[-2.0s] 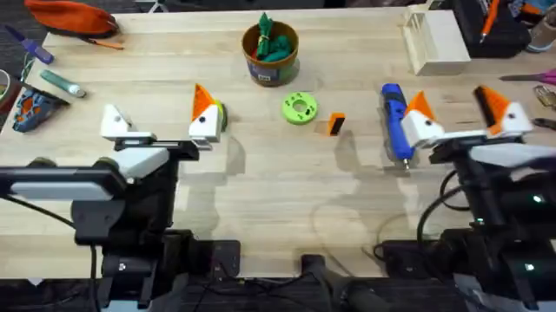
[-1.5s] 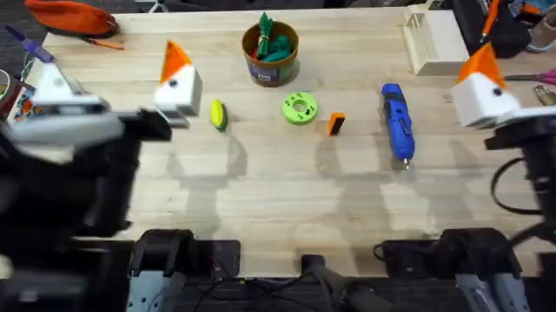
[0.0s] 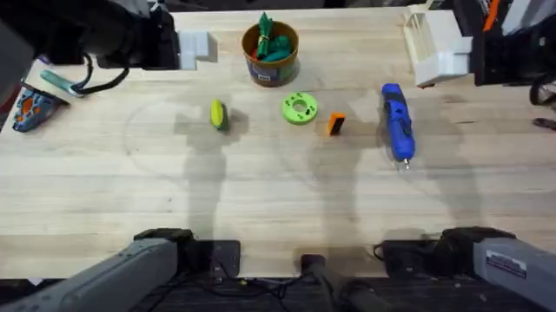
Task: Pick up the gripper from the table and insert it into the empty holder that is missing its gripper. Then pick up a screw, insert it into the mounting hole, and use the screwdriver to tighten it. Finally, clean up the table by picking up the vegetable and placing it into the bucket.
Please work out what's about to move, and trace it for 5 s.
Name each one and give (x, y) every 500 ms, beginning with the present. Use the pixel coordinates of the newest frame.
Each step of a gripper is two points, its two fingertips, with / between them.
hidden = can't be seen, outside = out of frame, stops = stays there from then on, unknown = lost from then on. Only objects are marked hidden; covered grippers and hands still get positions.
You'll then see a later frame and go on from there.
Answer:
left gripper: (117, 59)/(207, 59) (148, 88)/(222, 88) (179, 116)/(236, 117) (199, 109)/(215, 117) (196, 99)/(214, 107) (168, 56)/(202, 63) (145, 51)/(212, 58) (122, 54)/(215, 60) (96, 69)/(204, 72) (71, 84)/(194, 85) (57, 72)/(186, 63)

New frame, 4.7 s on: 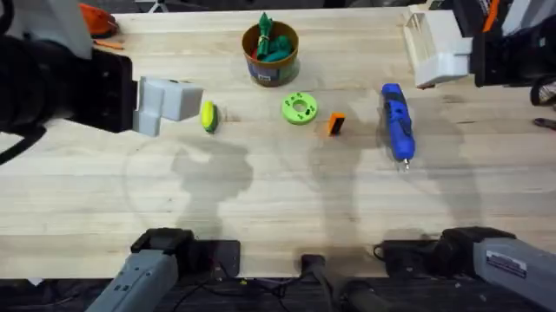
left gripper: (61, 90)/(189, 90) (54, 59)/(184, 45) (119, 43)/(228, 72) (142, 82)/(235, 97) (166, 88)/(254, 115) (191, 94)/(272, 133) (227, 118)/(288, 176) (240, 128)/(294, 192) (237, 125)/(292, 185) (234, 123)/(291, 179) (234, 123)/(291, 179)

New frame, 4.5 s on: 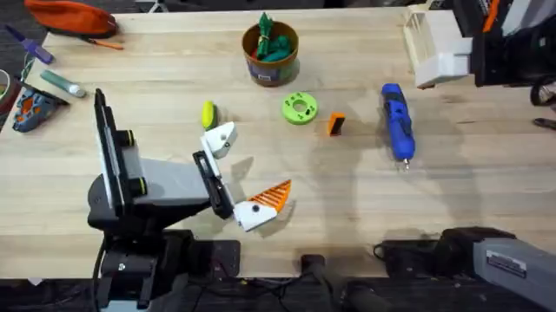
right gripper: (421, 88)/(518, 86) (421, 88)/(518, 86) (421, 88)/(518, 86) (421, 88)/(518, 86) (403, 93)/(481, 92) (379, 102)/(440, 105) (352, 114)/(411, 118) (333, 119)/(388, 121) (319, 122)/(369, 123) (317, 124)/(359, 126) (321, 125)/(353, 127)

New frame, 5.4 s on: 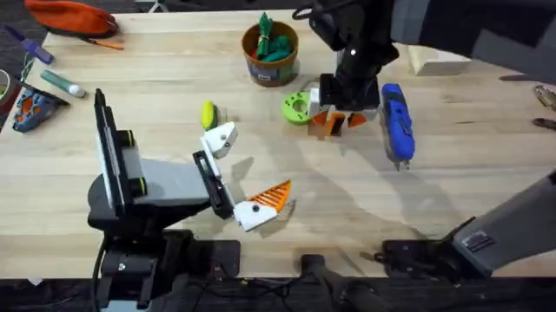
orange gripper finger with black pad: (336, 124) (336, 124) (336, 124) (336, 124) (336, 123) (347, 98) (344, 86) (330, 88) (316, 90) (311, 89) (312, 110)
right gripper: (324, 126)/(349, 127) (327, 126)/(346, 127) (330, 126)/(344, 127) (333, 126)/(341, 127) (333, 125)/(341, 127) (344, 102)/(355, 104) (343, 91)/(353, 95) (332, 92)/(339, 98) (320, 93)/(324, 102) (317, 92)/(321, 100) (320, 111)/(323, 120)

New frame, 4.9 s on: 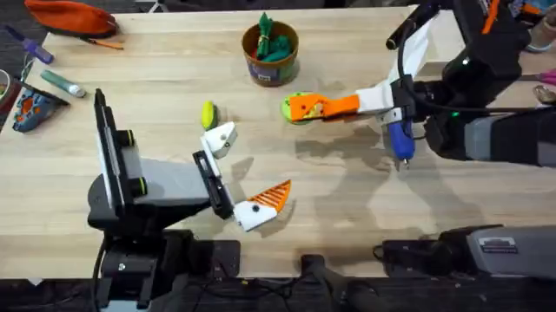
orange gripper finger with black pad: (313, 107) (308, 121) (289, 126) (271, 130) (261, 133) (256, 139) (254, 137) (251, 136) (248, 136) (243, 136) (239, 136)
right gripper: (321, 109)/(324, 117) (314, 120)/(318, 132) (297, 124)/(302, 135) (280, 127)/(285, 137) (270, 129)/(276, 141) (265, 134)/(271, 146) (263, 132)/(269, 144) (260, 130)/(267, 143) (256, 130)/(263, 143) (252, 130)/(259, 143) (247, 129)/(254, 142)

